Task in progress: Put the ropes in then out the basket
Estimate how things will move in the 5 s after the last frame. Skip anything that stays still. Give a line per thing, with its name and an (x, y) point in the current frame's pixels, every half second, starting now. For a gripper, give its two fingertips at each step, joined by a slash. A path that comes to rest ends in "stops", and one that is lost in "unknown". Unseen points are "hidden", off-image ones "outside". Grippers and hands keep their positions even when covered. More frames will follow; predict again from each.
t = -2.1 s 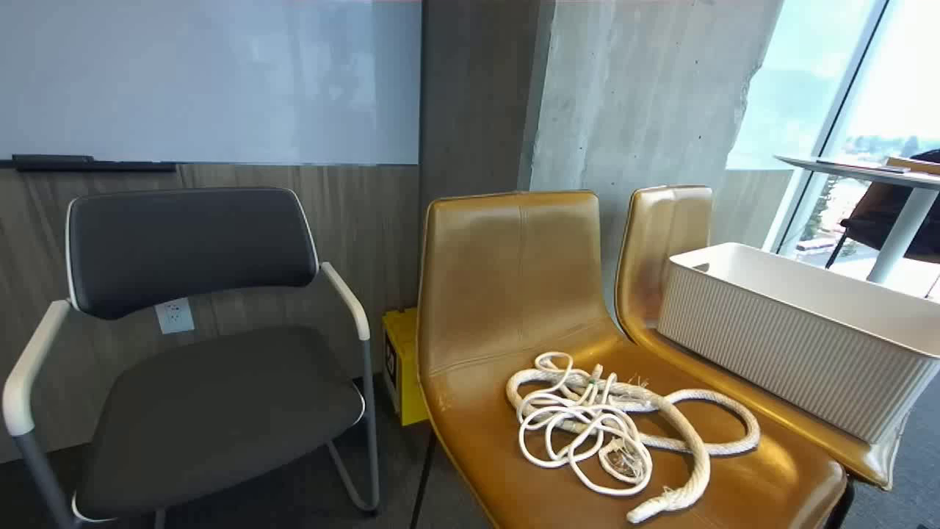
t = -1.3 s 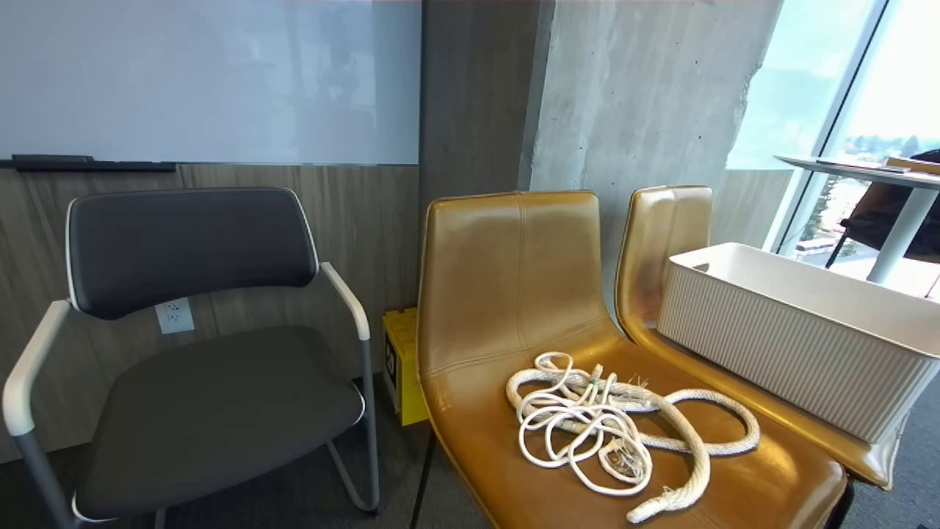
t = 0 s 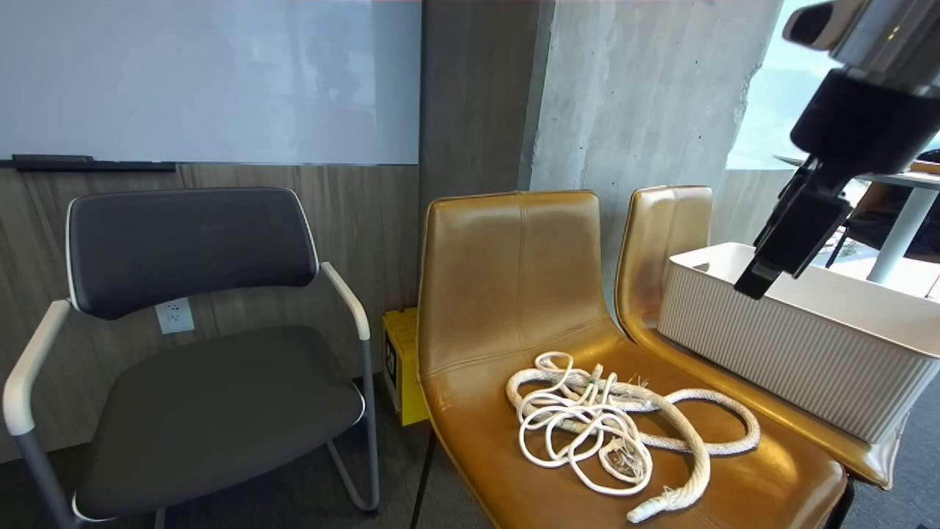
thick white rope: (646, 435) (646, 435) (646, 435) (645, 435) (649, 431) (653, 418) (672, 337) (696, 254) (772, 204) (848, 154) (878, 151)
thin frayed white rope: (598, 426) (598, 426) (598, 426) (600, 429) (608, 428) (612, 414) (646, 339) (684, 261) (771, 204) (857, 147) (874, 162)
gripper: (763, 248)/(747, 289) (676, 314)/(656, 354) (629, 361)/(605, 396) (615, 388)/(588, 418) (611, 399)/(598, 413) (609, 382)/(609, 382) (648, 298)/(648, 298) (725, 165)/(725, 165) (831, 38)/(831, 38) outside (899, 14)/(899, 14)

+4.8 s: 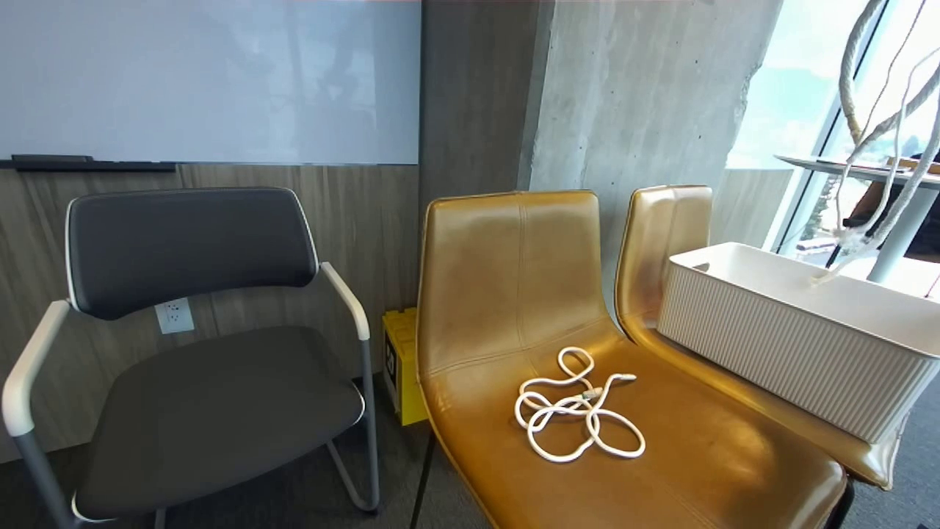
thick white rope: (884, 141) (868, 165) (858, 179) hidden hidden hidden hidden hidden hidden hidden hidden
smooth white cord: (577, 407) (577, 407) (577, 407) (577, 407) (577, 407) (577, 407) (577, 407) (577, 407) (577, 407) (578, 408) (590, 422)
thin frayed white rope: (886, 153) (856, 177) (839, 191) hidden hidden hidden hidden hidden hidden hidden hidden
gripper: outside (881, 65)/(881, 65) (866, 127)/(865, 128) (881, 132)/(868, 136) (798, 139)/(788, 149) (687, 222)/(683, 249) (613, 323)/(612, 371) (571, 362)/(565, 410) (565, 382)/(558, 427) (568, 397)/(564, 425) (582, 417)/(582, 421)

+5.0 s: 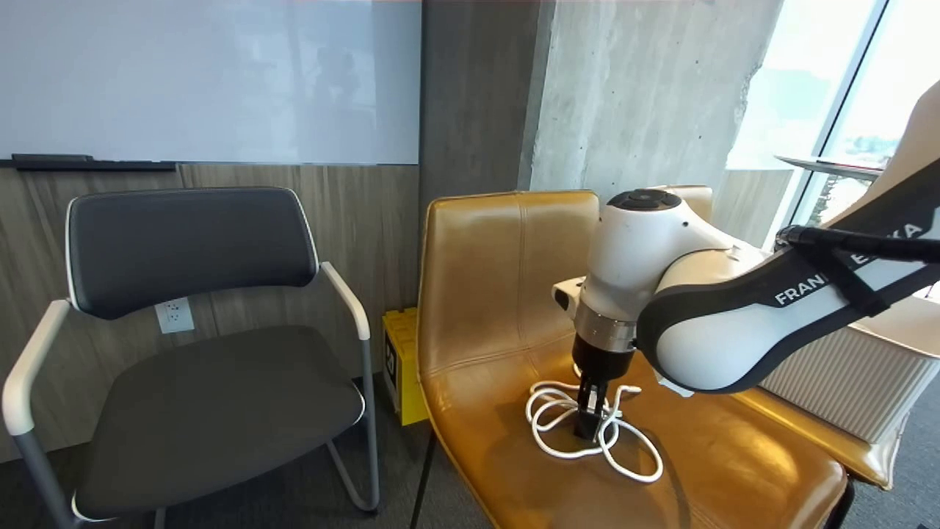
smooth white cord: (590, 422) (612, 373) (692, 247) (795, 137) (872, 132) (873, 192) (836, 241) hidden hidden hidden hidden
gripper: (582, 417)/(582, 421) (614, 357)/(614, 357) (686, 205)/(686, 205) (816, 68)/(816, 68) (923, 55)/(923, 55) (895, 157)/(895, 157) (849, 211)/(848, 211) (841, 207)/(831, 219) (852, 216)/(837, 236) (829, 269)/(816, 290) (797, 315)/(787, 339)

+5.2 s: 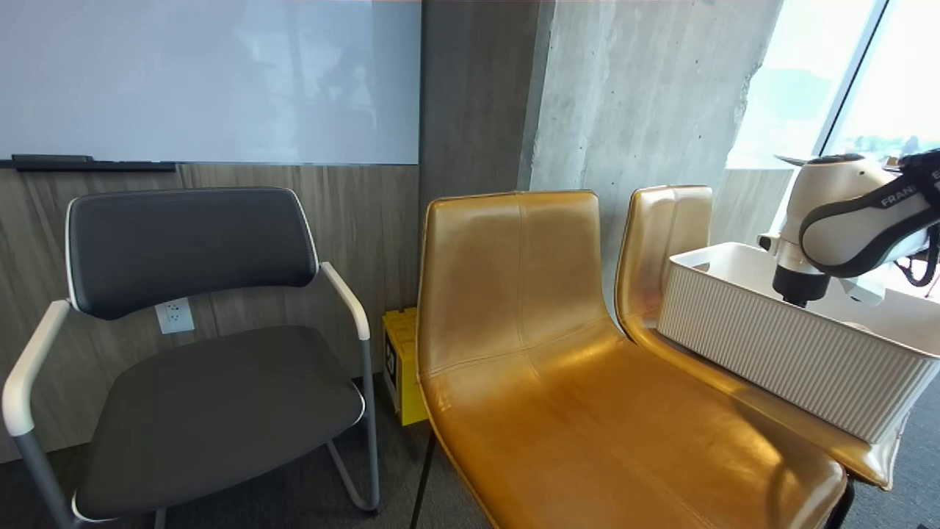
thick white rope: hidden hidden hidden (822, 314) (814, 256) (766, 167) (686, 131) (662, 164) (660, 218) (658, 271) (634, 388)
smooth white cord: hidden hidden hidden (792, 320) (772, 263) (729, 184) (666, 150) (633, 184) (612, 240) (592, 295) (563, 395)
thin frayed white rope: hidden hidden hidden (793, 317) (774, 263) (730, 181) (649, 179) (620, 216) (612, 259) (604, 303) (583, 388)
gripper: (788, 330)/(779, 354) (785, 349)/(778, 374) (788, 364)/(785, 376) (791, 339)/(790, 340) (794, 237)/(793, 238) (762, 127)/(761, 128) (688, 52)/(687, 53) (628, 106)/(628, 106) (640, 150)/(639, 151) (655, 173)/(652, 177) (671, 159)/(665, 169)

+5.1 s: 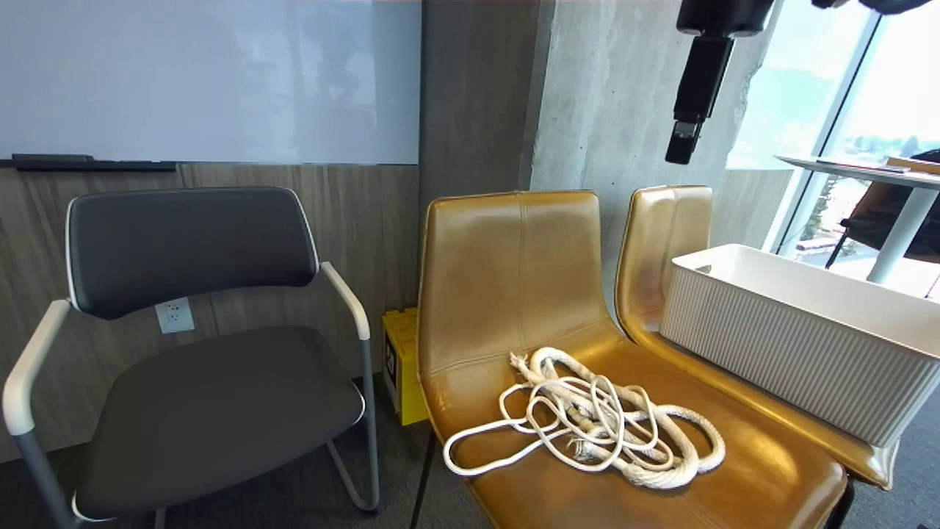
gripper: (683, 152)/(677, 164) (731, 164)/(738, 179) (776, 174)/(810, 188) (802, 188)/(866, 199) (821, 192)/(896, 200) stops

